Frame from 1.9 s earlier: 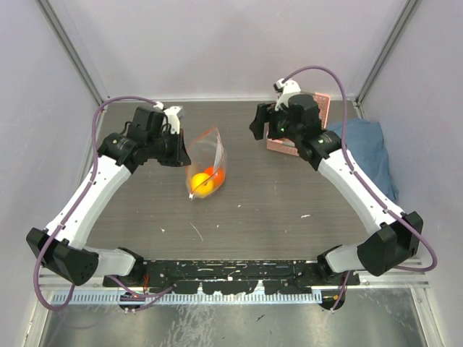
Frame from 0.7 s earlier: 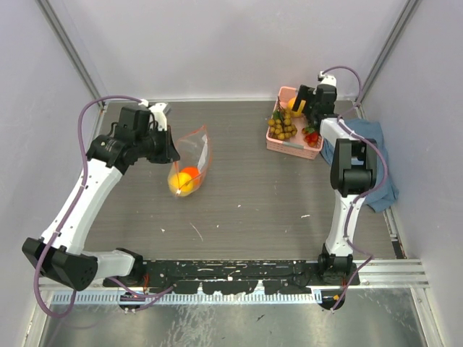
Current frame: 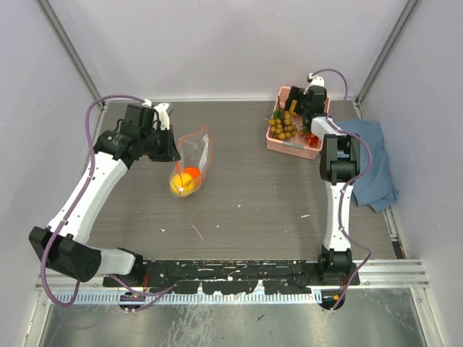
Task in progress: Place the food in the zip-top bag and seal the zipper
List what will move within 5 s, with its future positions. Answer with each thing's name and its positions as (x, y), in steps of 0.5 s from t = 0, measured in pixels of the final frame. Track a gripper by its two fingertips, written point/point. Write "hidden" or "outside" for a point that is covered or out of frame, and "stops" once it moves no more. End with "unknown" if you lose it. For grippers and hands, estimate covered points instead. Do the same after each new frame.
clear zip-top bag: (191, 163) (191, 163) (191, 163) (191, 163) (191, 163) (193, 164) (194, 165) (195, 166) (193, 169) (187, 173) (186, 175)
yellow fruit: (182, 184) (182, 184) (182, 184) (182, 184) (182, 184) (182, 185) (183, 185) (185, 186) (185, 188) (186, 190) (191, 189)
red-orange fruit: (192, 176) (192, 176) (192, 176) (192, 176) (192, 176) (193, 176) (193, 177) (193, 177) (188, 179) (177, 183) (178, 187)
peach with leaf: (294, 108) (298, 107) (305, 107) (311, 113) (309, 124) (283, 134) (239, 145) (210, 155) (201, 156) (196, 147) (193, 142)
robot's left gripper: (178, 157)/(179, 157) (179, 157)/(180, 157) (180, 157)/(180, 157) (181, 157)/(182, 157) (182, 157)/(183, 157) (184, 157)/(185, 157) (186, 158)/(187, 158) (188, 159)/(189, 159) (190, 160)/(191, 160) (193, 162)/(193, 162) (194, 161)/(194, 161)
robot's right gripper: (287, 103)/(306, 106) (288, 106)/(306, 109) (299, 98)/(319, 100) (305, 112)/(326, 115) (306, 118)/(329, 123) (273, 130)/(297, 129) (228, 150)/(249, 137) (202, 167)/(215, 146) (193, 170)/(205, 151) (181, 154)/(197, 140) (178, 153)/(195, 144)

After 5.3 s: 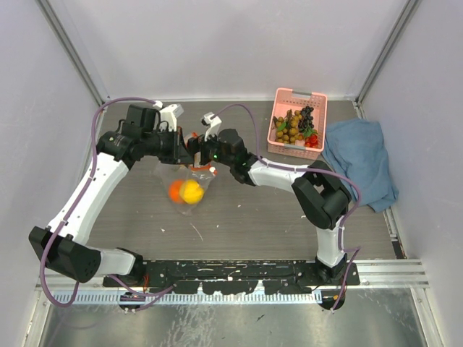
clear zip-top bag: (185, 176) (191, 176) (194, 172) (197, 168) (198, 162) (198, 157) (195, 159) stops
yellow fruit: (191, 192) (195, 194) (191, 193) (189, 192) (192, 186) (196, 181) (192, 184) stops
red-orange fruit: (178, 191) (184, 192) (187, 189) (190, 185) (196, 178) (202, 172) (198, 175) stops
peach with leaf: (192, 144) (184, 171) (188, 169) (192, 166) (193, 159) (194, 152) (190, 155) stops
robot's left gripper: (193, 161)/(194, 161) (193, 161)/(194, 161) (191, 160)/(192, 160) (191, 160)/(191, 160) (181, 155)/(181, 155) stops
robot's right gripper: (177, 157)/(194, 147) (181, 157)/(198, 147) (207, 145)/(227, 136) (217, 156)/(219, 155) (214, 142)/(214, 142) (219, 139)/(220, 139) (217, 137)/(228, 132) (280, 120)/(294, 118) (304, 125)/(317, 125) (306, 138)/(316, 138) (304, 127)/(316, 125)

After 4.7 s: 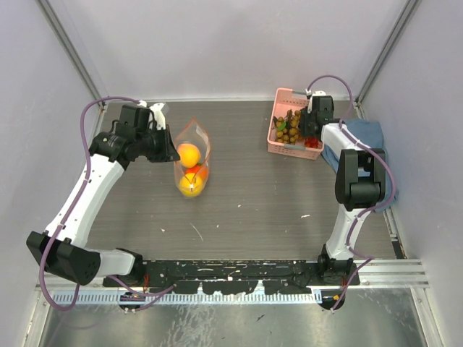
red berry cluster: (311, 140) (313, 139) (314, 138) (314, 135) (289, 133) (243, 136) (207, 141) (195, 149) (198, 163) (200, 171) (201, 174)
robot's right gripper: (305, 132)/(318, 131) (304, 130)/(313, 129) (309, 130)/(310, 130) (318, 123)/(319, 123) (286, 114)/(287, 114) (240, 122)/(241, 122) (204, 122)/(205, 122) (197, 136)/(198, 136) (196, 147)/(197, 147) (202, 149)/(204, 148) (198, 149)/(209, 146)

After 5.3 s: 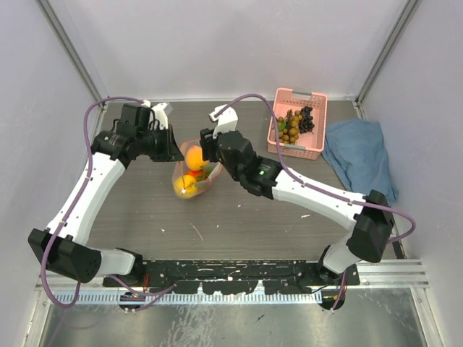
clear zip-top bag: (196, 168) (198, 166) (196, 166) (193, 165) (187, 167) (184, 168) (184, 168) (185, 169) (187, 169) (191, 170) (194, 171)
yellow fruit: (185, 186) (185, 186) (184, 185) (183, 184) (177, 183) (171, 182) (170, 182) (170, 183) (171, 184) (173, 185) (177, 186)
red-orange fruit: (195, 177) (195, 177) (194, 176) (193, 176) (187, 176) (183, 175) (181, 175) (181, 175) (182, 177) (184, 177) (187, 178)
red berry cluster: (201, 175) (201, 175) (200, 175) (198, 175) (193, 176) (190, 176) (188, 176) (189, 177) (191, 178) (193, 178) (196, 179)
dark grape bunch: (306, 119) (306, 119) hidden (306, 119) (306, 119) (307, 120) (310, 121) (315, 117) (319, 114) (297, 127) (261, 147)
robot's left gripper: (182, 157)/(183, 157) (182, 157)/(183, 157) (180, 157)/(181, 157) (172, 155)/(173, 155) (166, 152)/(167, 152) (165, 150)/(166, 150) (168, 150)/(169, 150) (169, 154)/(170, 154) (175, 156)/(175, 156) (177, 156)/(177, 156) (182, 157)/(183, 158)
robot's right gripper: (201, 141)/(215, 137) (230, 135)/(245, 130) (278, 116)/(294, 114) (305, 111)/(319, 112) (304, 122)/(316, 123) (298, 123)/(311, 125) (305, 123)/(310, 124) (312, 116)/(317, 117) (319, 110)/(325, 111) (292, 118)/(298, 118) (254, 145)/(259, 143)

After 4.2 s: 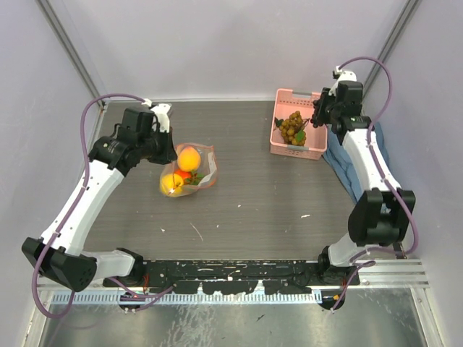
clear zip-top bag: (189, 169) (192, 170) (196, 171) (200, 173) (205, 175) (208, 177) (209, 178) (209, 178) (211, 176) (212, 171) (209, 173)
yellow fruit: (171, 184) (175, 186) (178, 187) (182, 189) (188, 192) (190, 193) (189, 192) (188, 190) (193, 191) (201, 190) (196, 193)
red-orange fruit: (182, 177) (185, 178) (189, 178) (193, 180) (196, 183) (199, 184) (197, 183) (197, 182) (201, 182) (208, 181) (201, 182)
peach with leaf: (189, 159) (191, 160) (194, 160) (198, 162) (202, 165) (205, 165) (204, 163) (205, 162) (208, 162) (213, 160) (204, 162)
red berry cluster: (191, 178) (194, 178) (197, 179) (202, 180) (207, 182) (210, 183) hidden hidden hidden hidden hidden
dark grape bunch: (319, 115) (283, 135) (246, 155) (226, 162) (217, 161) (213, 163) (216, 170) (217, 175) (219, 174) (223, 170) (216, 170)
robot's left gripper: (175, 156)/(176, 156) (178, 157)/(179, 157) (185, 159)/(186, 159) (193, 162)/(194, 163) (198, 165)/(199, 165) (201, 163)/(202, 163) (201, 161)/(202, 161) (201, 161)/(202, 161) (201, 161)/(202, 161) (194, 159)/(195, 159) (191, 168)/(192, 168)
robot's right gripper: (315, 111)/(321, 112) (277, 129)/(282, 128) (242, 155)/(246, 153) (216, 170)/(218, 167) (211, 165)/(215, 163) (210, 161)/(215, 161) (211, 161)/(226, 158) (229, 168)/(245, 164) (237, 187)/(240, 186) (234, 161)/(234, 161) (236, 161)/(236, 161)

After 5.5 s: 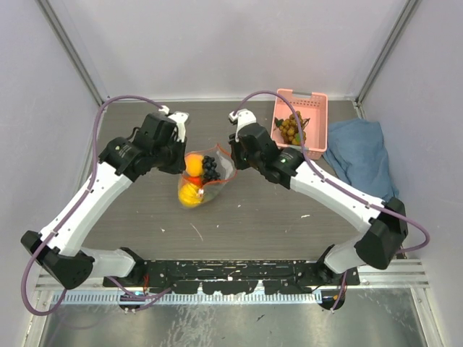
clear zip-top bag: (205, 174) (197, 179) (190, 183) (190, 180) (191, 174) (197, 170) (197, 170) (198, 170) (197, 171) stops
yellow fruit: (190, 195) (182, 192) (173, 188) (173, 186) (174, 182) (179, 181) stops
red-orange fruit: (195, 183) (189, 182) (182, 182) (182, 179) (183, 176) stops
dark grape bunch: (210, 170) (204, 179) (199, 188) (200, 184) (203, 178) (205, 169) (206, 169) (206, 170) hidden hidden hidden
yellow-brown longan bunch: (292, 129) (292, 129) (292, 129) (292, 129) (292, 129) (293, 131) (274, 134) (251, 139) (235, 152) (221, 170) (216, 177)
robot's left gripper: (184, 166)/(185, 167) (179, 167)/(180, 167) (177, 165)/(178, 165) (178, 159)/(179, 159) (182, 150)/(183, 150) (187, 149)/(188, 149) (190, 153)/(191, 153) (192, 152)/(193, 152) (193, 155)/(194, 155) (195, 157)/(196, 157) (200, 164)/(201, 164)
robot's right gripper: (233, 155)/(236, 154) (246, 144)/(256, 141) (285, 131)/(299, 130) (304, 115)/(318, 116) (300, 125)/(305, 126) (302, 126)/(304, 127) (298, 113)/(300, 113) (264, 130)/(265, 130) (240, 151)/(241, 150) (227, 166)/(228, 165) (224, 162)/(225, 162)

